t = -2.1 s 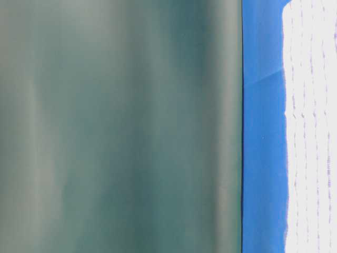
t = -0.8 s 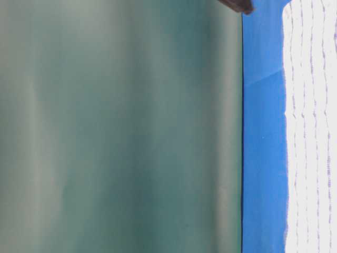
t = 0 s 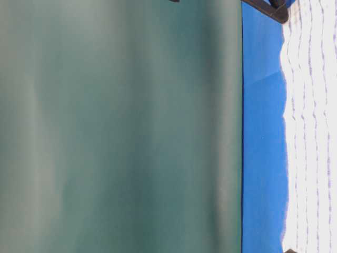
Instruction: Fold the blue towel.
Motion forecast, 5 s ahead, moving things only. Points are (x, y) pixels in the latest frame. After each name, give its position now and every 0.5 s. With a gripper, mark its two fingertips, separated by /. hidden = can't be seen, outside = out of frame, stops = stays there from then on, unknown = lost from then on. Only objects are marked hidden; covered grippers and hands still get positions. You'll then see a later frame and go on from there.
white towel with blue stripes: (313, 125) (311, 127) (307, 128) (302, 128) (321, 126) (327, 124) (331, 121) (334, 119) stops
robot's left gripper: outside/(290, 250) (277, 242)/(279, 241) (256, 242)/(258, 241) outside outside outside outside outside outside outside outside
robot's right gripper: (284, 19)/(281, 16) (278, 20)/(276, 18) (253, 16)/(251, 14) outside outside outside outside outside outside outside outside

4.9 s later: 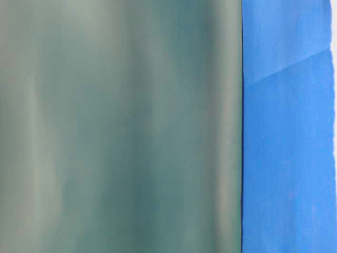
white towel with blue stripes: (335, 119) (328, 119) (303, 124) (284, 134) (277, 144) (283, 114) (289, 95) (293, 99) (297, 103) (299, 111) (301, 115)
robot's left gripper: outside outside outside outside (228, 211)/(226, 213) (222, 119)/(220, 118) (214, 22)/(211, 18) (249, 34)/(246, 29) (282, 114)/(280, 112) (321, 133)/(317, 121) (310, 175)/(296, 152)
robot's right gripper: outside outside outside (208, 32)/(209, 32) (191, 90)/(191, 88) (180, 115)/(179, 112) (183, 91)/(182, 89) (194, 96)/(192, 94) (217, 129)/(216, 126) (239, 133)/(236, 130) (233, 142)/(220, 127)

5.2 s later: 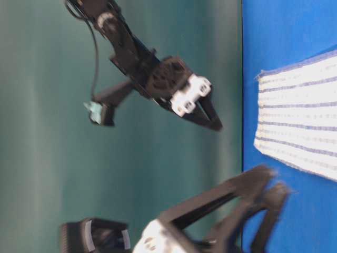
robot's left gripper: (274, 191)/(253, 176) (203, 189)/(195, 183) (198, 206)/(198, 204) (193, 198)/(195, 190) (206, 169)/(217, 154) (231, 161)/(244, 143) (254, 153)/(259, 146) (257, 150)/(258, 148) (252, 155)/(254, 153) (242, 159)/(243, 158) (263, 172)/(265, 172)
robot's right gripper: (212, 133)/(201, 118) (197, 86)/(189, 78) (205, 37)/(202, 35) (204, 49)/(201, 40) (221, 79)/(215, 62) (251, 88)/(243, 70) (260, 85)/(255, 75) (259, 83)/(257, 79) (253, 89)/(251, 85) (248, 79)/(246, 76) (272, 71)/(270, 68)

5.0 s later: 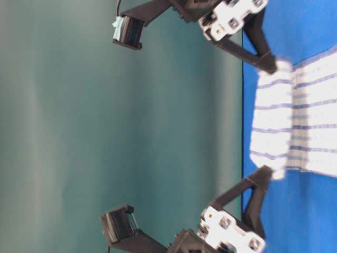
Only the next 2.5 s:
white towel with blue stripes: (296, 114) (312, 112) (318, 111) stops
robot's left gripper: (262, 172)/(264, 171) (297, 178)/(299, 178) (320, 180)/(323, 181) (334, 183)/outside (291, 203)/(311, 216) (216, 250)/outside
robot's right gripper: (271, 71)/(269, 68) (313, 55)/(310, 53) (332, 44)/(328, 43) outside/(330, 41) (317, 31)/(302, 39) outside/(205, 14)

